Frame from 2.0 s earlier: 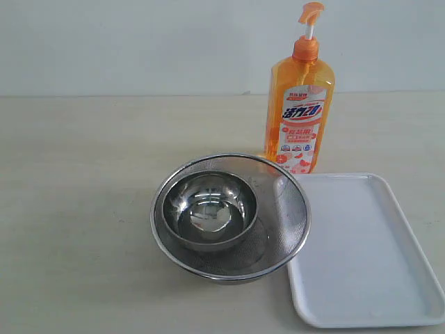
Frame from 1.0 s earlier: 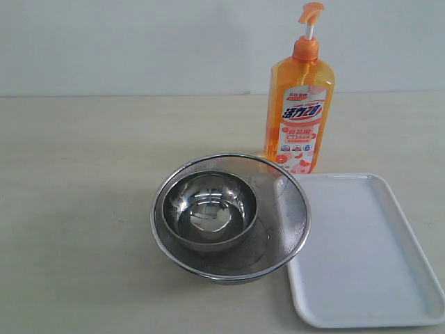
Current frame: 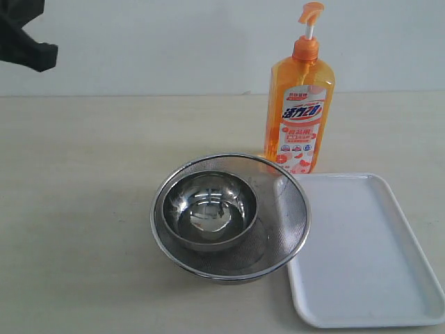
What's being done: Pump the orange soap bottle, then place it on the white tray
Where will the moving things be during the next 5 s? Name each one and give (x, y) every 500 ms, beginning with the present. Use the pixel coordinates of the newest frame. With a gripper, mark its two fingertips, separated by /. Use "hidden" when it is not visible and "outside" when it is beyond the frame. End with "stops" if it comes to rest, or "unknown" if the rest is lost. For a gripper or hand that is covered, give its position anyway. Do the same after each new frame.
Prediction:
robot's left gripper: outside/(41, 1) (84, 25)/(86, 27) (142, 73)/(144, 75) (193, 30)/(195, 32) (168, 68)/(169, 70) (230, 104)/(230, 106) (258, 93)/(259, 94) (249, 87)/(270, 103) (249, 86)/(271, 103) (253, 77)/(278, 118) (269, 78)/(293, 114)

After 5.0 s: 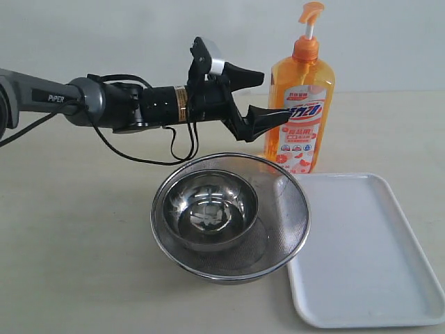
orange soap pump bottle: (300, 106) (300, 106) (301, 106) (302, 106) (304, 107) (304, 102) (303, 89) (302, 75) (285, 62) (236, 37) (173, 54)
robot's left gripper: (269, 78)/(293, 114) (285, 81)/(306, 114) (298, 86)/(320, 117) (298, 87)/(316, 107) (299, 87)/(317, 107) (302, 88)/(319, 108) (300, 87)/(318, 105) (295, 61)/(315, 81) (307, 31)/(321, 59) outside/(291, 20) outside/(141, 10)

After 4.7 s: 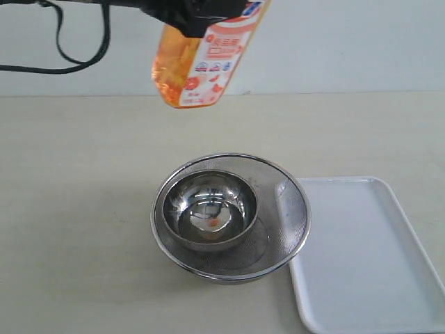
orange soap pump bottle: (217, 26) (143, 72) (69, 117) (35, 143) (52, 123) (67, 101) (75, 94) (90, 115) (121, 132) (130, 136) (131, 136)
robot's left gripper: outside/(245, 4) outside/(32, 13) outside/(10, 133) (9, 122)/(66, 133) (33, 100)/(89, 111) (77, 74)/(127, 88) (44, 70)/(98, 68) (69, 97)/(118, 106) (106, 110)/(149, 127) (117, 114)/(158, 133) (117, 115)/(158, 133)

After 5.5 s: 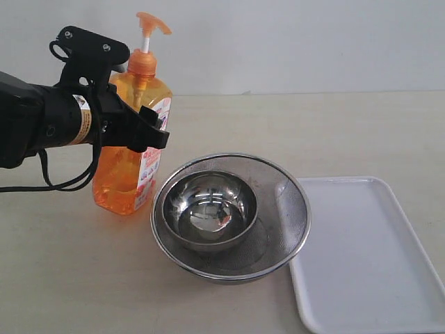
orange soap pump bottle: (133, 129) (143, 139) (156, 129) (141, 133) (117, 138) (120, 137) (134, 148) (141, 146) (142, 143) (145, 141) (149, 142)
steel mesh strainer: (230, 218) (230, 218) (238, 222) stops
small steel bowl: (210, 210) (210, 210) (217, 214) stops
robot's left gripper: (118, 110)/(160, 126) (133, 120)/(170, 143) (143, 110)/(179, 129) (127, 101)/(166, 114) (93, 119)/(137, 133) (94, 116)/(140, 131) (119, 129)/(160, 152) (122, 128)/(161, 154) (121, 121)/(160, 148) (133, 122)/(170, 150) (133, 122)/(170, 150)

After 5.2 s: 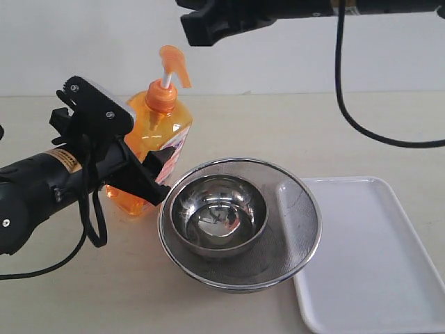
orange soap pump bottle: (150, 142) (153, 140) (156, 138) stops
robot's left gripper: (134, 122)/(171, 150) (139, 109)/(176, 137) (144, 116)/(179, 144) stops
robot's right gripper: outside (159, 12)/(159, 12) (170, 7)/(170, 7) (172, 31)/(172, 31) (184, 49)/(184, 49) (180, 53)/(180, 53) (173, 56)/(173, 56) (178, 68)/(178, 68) stops

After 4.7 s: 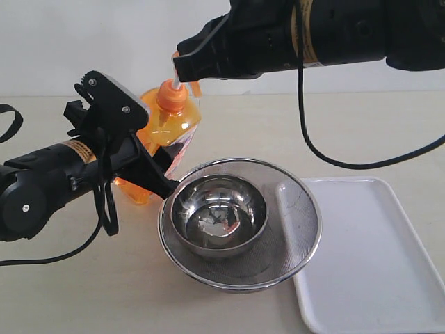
orange soap pump bottle: (159, 136) (159, 136) (158, 136) (160, 136) (159, 135) (158, 134) (156, 134) (155, 134) (161, 117) (177, 73) (189, 38)
robot's left gripper: (146, 117)/(181, 146) (146, 117)/(181, 146) (146, 118)/(181, 146) (146, 118)/(181, 145) (146, 118)/(181, 145) (144, 117)/(179, 144) (143, 117)/(179, 144) (144, 117)/(179, 144) (130, 98)/(169, 126) (83, 22)/(136, 48) outside
robot's right gripper: (178, 68)/(178, 68) (178, 68)/(178, 68) (176, 60)/(176, 60) (173, 43)/(173, 43) (174, 50)/(174, 50) (165, 60)/(165, 60) (161, 63)/(161, 63) (165, 50)/(166, 50) outside outside outside

